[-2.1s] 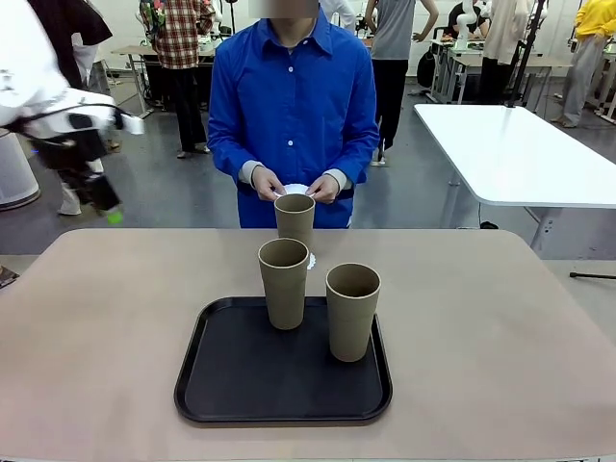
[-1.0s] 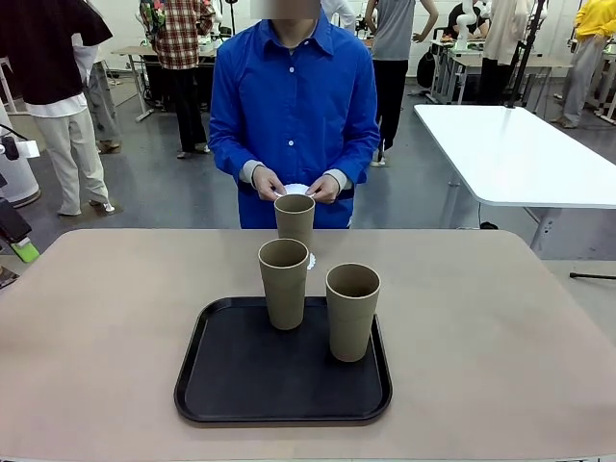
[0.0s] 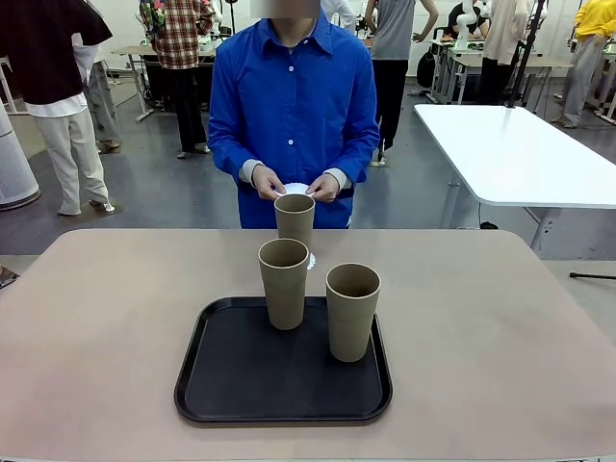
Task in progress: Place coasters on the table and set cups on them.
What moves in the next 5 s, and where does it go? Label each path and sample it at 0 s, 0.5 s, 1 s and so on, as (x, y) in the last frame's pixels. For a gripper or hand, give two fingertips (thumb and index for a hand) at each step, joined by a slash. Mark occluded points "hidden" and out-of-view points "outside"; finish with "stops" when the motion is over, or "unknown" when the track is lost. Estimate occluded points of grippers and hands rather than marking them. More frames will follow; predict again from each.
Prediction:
white scalloped coaster: (295, 191) (297, 191) (298, 191) (306, 192) (344, 196) (433, 244) (468, 264) stops
white scalloped coaster: (294, 191) (295, 191) (295, 191) (300, 191) (295, 187) (294, 189) (293, 191) (290, 192) (278, 193) stops
hand on the left: (285, 193)/(282, 197) (285, 193)/(282, 198) (285, 193)/(283, 197) (288, 192)/(287, 196) (284, 188)/(287, 193) (283, 190)/(285, 196) (281, 193)/(282, 198) (279, 193)/(279, 199) (270, 194)/(273, 200) stops
hand on the right: (307, 193)/(312, 196) (309, 193)/(314, 197) (312, 193)/(316, 198) (318, 193)/(316, 198) (361, 194)/(355, 201) (423, 233)/(431, 238) (446, 249)/(460, 249) (354, 212)/(362, 215) (289, 191)/(294, 197) (288, 193)/(293, 198) (292, 193)/(298, 199)
robot's right gripper: outside outside outside outside outside outside outside outside outside (586, 249)/(590, 238) (500, 246)/(501, 269)

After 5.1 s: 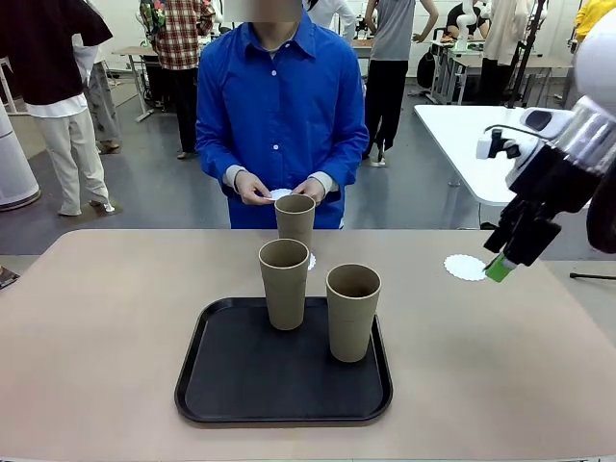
white scalloped coaster: (280, 195) (291, 193) (295, 193) (299, 192) (301, 192) (298, 192) (292, 192) stops
hand on the left: (269, 196)/(273, 202) (279, 193)/(278, 199) (284, 193)/(281, 198) (288, 192)/(284, 198) (290, 192)/(285, 197) (288, 192)/(284, 197) (284, 193)/(281, 197) stops
hand on the right: (293, 193)/(299, 199) (302, 193)/(307, 198) (306, 193)/(312, 198) (308, 193)/(313, 197) (309, 192)/(313, 197) (306, 192)/(311, 196) (301, 193)/(307, 196) stops
robot's right gripper: (491, 250)/(492, 275) (485, 252)/(486, 279) (472, 230)/(473, 255) (441, 215)/(445, 247) (422, 273)/(430, 306) (421, 279)/(429, 310) (416, 281)/(426, 312) (398, 290)/(410, 322) (376, 292)/(388, 323) (365, 296)/(376, 326) (363, 298)/(373, 327)

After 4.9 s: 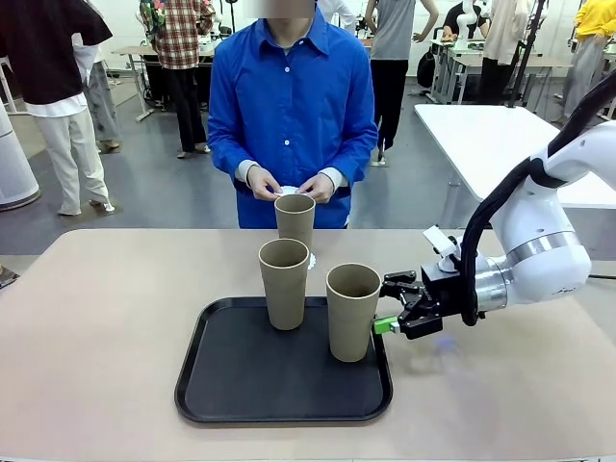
tall olive-brown cup: (351, 312) (351, 312) (349, 311) (345, 311) (342, 311) (350, 295) (386, 235) (418, 179) (439, 170) (489, 156) (506, 158)
robot's right gripper: (363, 297)/(373, 326) (356, 302)/(367, 331) (345, 307)/(355, 335) (334, 309)/(345, 338) (325, 317)/(331, 334) (328, 309)/(337, 333) (373, 229)/(381, 252) (400, 180)/(407, 200) (402, 180)/(408, 199) (475, 163)/(473, 172) (497, 165)/(492, 172)

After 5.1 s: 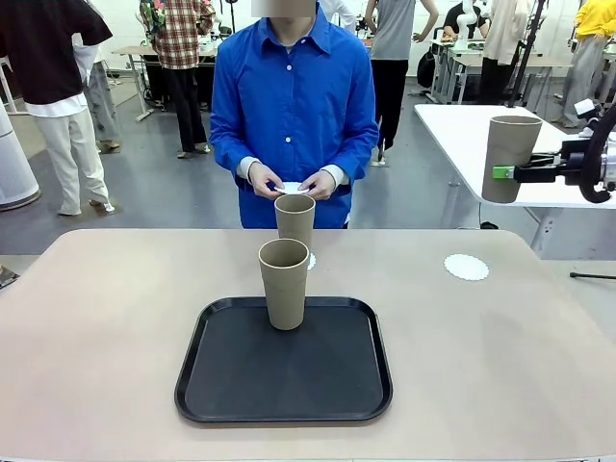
tall olive-brown cup: (509, 158) (508, 159) (486, 195) (481, 217) (481, 223) (481, 225) (481, 227) (480, 229) (479, 231) (477, 233) (474, 235)
robot's right gripper: (498, 165)/(493, 172) (497, 165)/(492, 172) (471, 203)/(474, 211) (467, 220)/(474, 234) (467, 228)/(474, 242) (467, 228)/(474, 242) (467, 229)/(474, 242) (464, 229)/(474, 243) (463, 235)/(473, 249) (461, 236)/(471, 251) (458, 237)/(467, 252)

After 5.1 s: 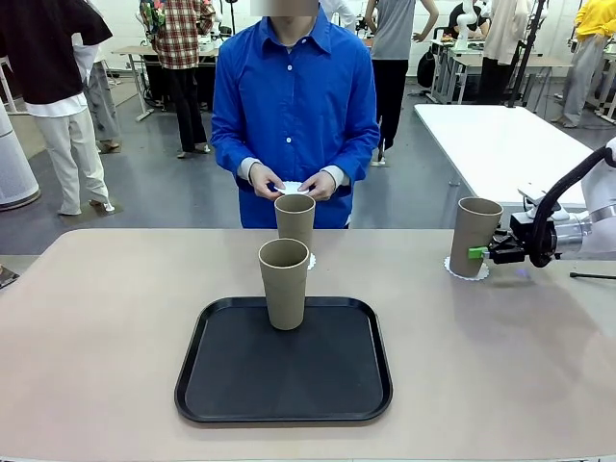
robot's right gripper: (458, 238)/(467, 253) (460, 238)/(469, 254) (461, 238)/(472, 255) (462, 238)/(473, 255) (462, 241)/(476, 258) (465, 240)/(479, 257) (472, 239)/(486, 256) (484, 239)/(498, 255) (504, 240)/(520, 254) (533, 236)/(537, 243) (550, 216)/(541, 222)

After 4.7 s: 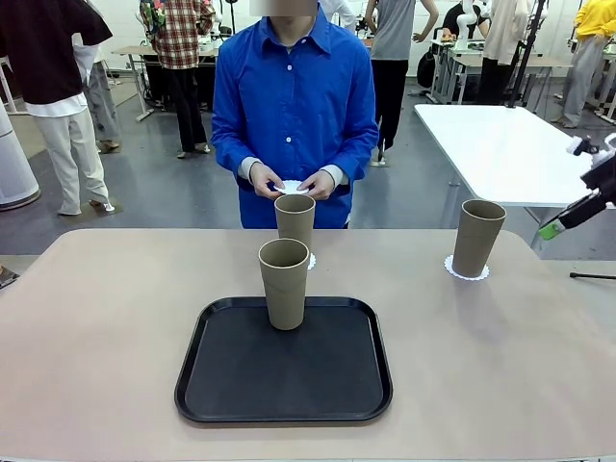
robot's right gripper: (544, 232)/(541, 236) (551, 209)/(536, 218) (538, 206)/(516, 218) (544, 202)/(523, 214) (543, 202)/(522, 214) (560, 207)/(532, 215) outside outside outside outside outside

